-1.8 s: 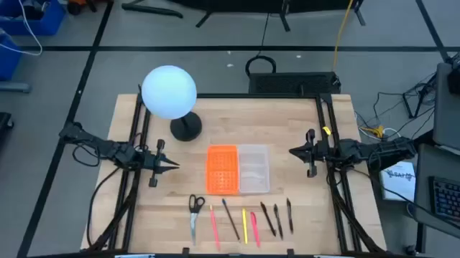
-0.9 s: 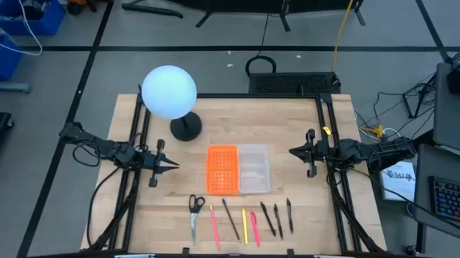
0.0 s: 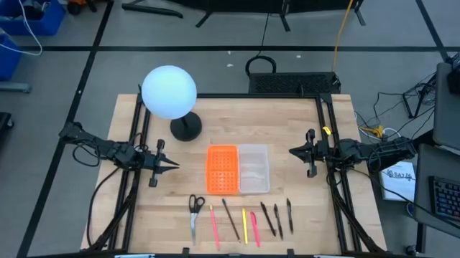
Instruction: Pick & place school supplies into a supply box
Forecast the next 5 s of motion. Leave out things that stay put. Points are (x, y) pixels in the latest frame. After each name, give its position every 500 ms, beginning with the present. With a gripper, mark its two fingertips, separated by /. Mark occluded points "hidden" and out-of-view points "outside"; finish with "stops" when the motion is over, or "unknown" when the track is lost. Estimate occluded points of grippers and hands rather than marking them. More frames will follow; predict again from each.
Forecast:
robot's left gripper: (180, 166)/(179, 168) (180, 166)/(179, 168) (180, 166)/(179, 168) (180, 166)/(179, 168) (180, 166)/(179, 168) (178, 163)/(177, 165) (177, 161)/(176, 163) (189, 168)/(189, 169) (195, 195)/(196, 197) (197, 209)/(199, 210) (200, 203)/(202, 204)

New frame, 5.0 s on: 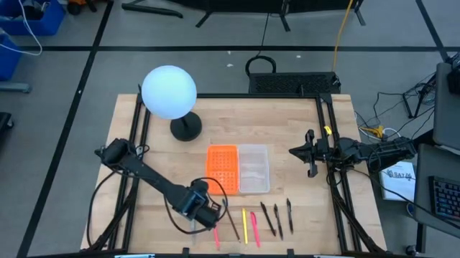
black-handled scissors: (195, 216) (195, 216) (195, 216) (195, 216) (193, 216) (193, 214) (209, 207) (230, 195) (243, 179) (253, 167) (253, 164)
robot's left gripper: (200, 203)/(202, 204) (194, 202)/(204, 206) (190, 201)/(200, 204) (192, 200)/(202, 203) (193, 202)/(201, 204) (195, 200)/(198, 201) (206, 196)/(208, 197) (237, 174)/(239, 175) (247, 163)/(249, 164) (258, 153)/(260, 154) (256, 151)/(258, 152)

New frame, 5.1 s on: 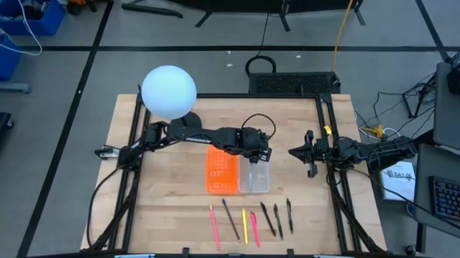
robot's left gripper: (256, 150)/(258, 151) (255, 149)/(258, 150) (257, 150)/(259, 150) (253, 149)/(256, 149) (253, 150)/(255, 151) (251, 151)/(254, 152) (250, 155)/(253, 157) (248, 152)/(258, 157) (240, 150)/(244, 157) (205, 154)/(205, 155) (195, 152)/(195, 152)

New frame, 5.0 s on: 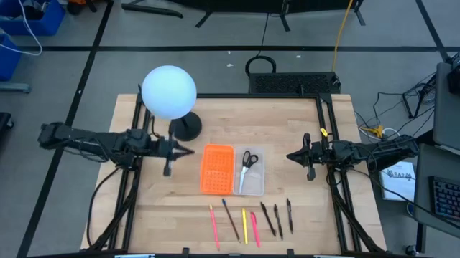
robot's left gripper: (195, 152)/(195, 152) (191, 150)/(191, 151) (190, 141)/(190, 142) (189, 137)/(190, 139) stops
robot's right gripper: (286, 156)/(286, 156) (286, 156)/(286, 156) (288, 149)/(288, 149) (276, 159)/(276, 159) (279, 200)/(279, 200) (286, 214)/(286, 214) (290, 218)/(294, 217) (287, 221)/(295, 219) (288, 223)/(295, 221) (294, 222)/(295, 221) (287, 211)/(289, 211)

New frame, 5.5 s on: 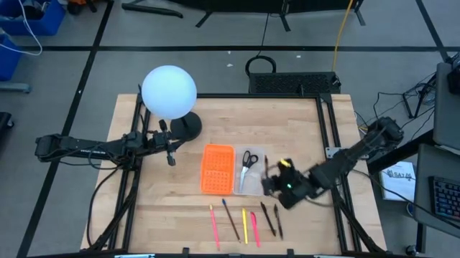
black pen: (267, 173) (247, 161) (241, 168) stops
robot's left gripper: (189, 136)/(189, 138) (189, 135)/(189, 138) (189, 135)/(189, 138) (189, 135)/(189, 138) (189, 135)/(189, 138) (189, 136)/(189, 138) (188, 135)/(189, 137) (187, 130)/(188, 132) (188, 141)/(189, 143) (187, 140)/(188, 142) (196, 161)/(196, 161)
robot's right gripper: (263, 178)/(265, 178) (244, 167)/(245, 167) (239, 174)/(241, 174) (243, 174)/(244, 173) (239, 171)/(244, 170) (253, 151)/(256, 147) (268, 146)/(268, 146) (270, 150)/(270, 150) (274, 152)/(274, 152) (283, 148)/(283, 148) (286, 148)/(286, 148)

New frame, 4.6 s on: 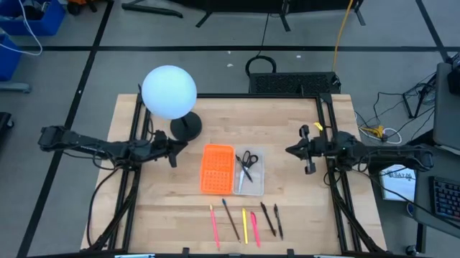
robot's left gripper: (188, 142)/(188, 144) (202, 170)/(202, 170) (225, 204)/(225, 205) (226, 208)/(224, 213) (221, 211)/(217, 215) (216, 204)/(212, 206) (218, 199)/(210, 203) (215, 206)/(206, 209) (216, 205)/(208, 207) (214, 204)/(207, 205) (216, 207)/(209, 209)

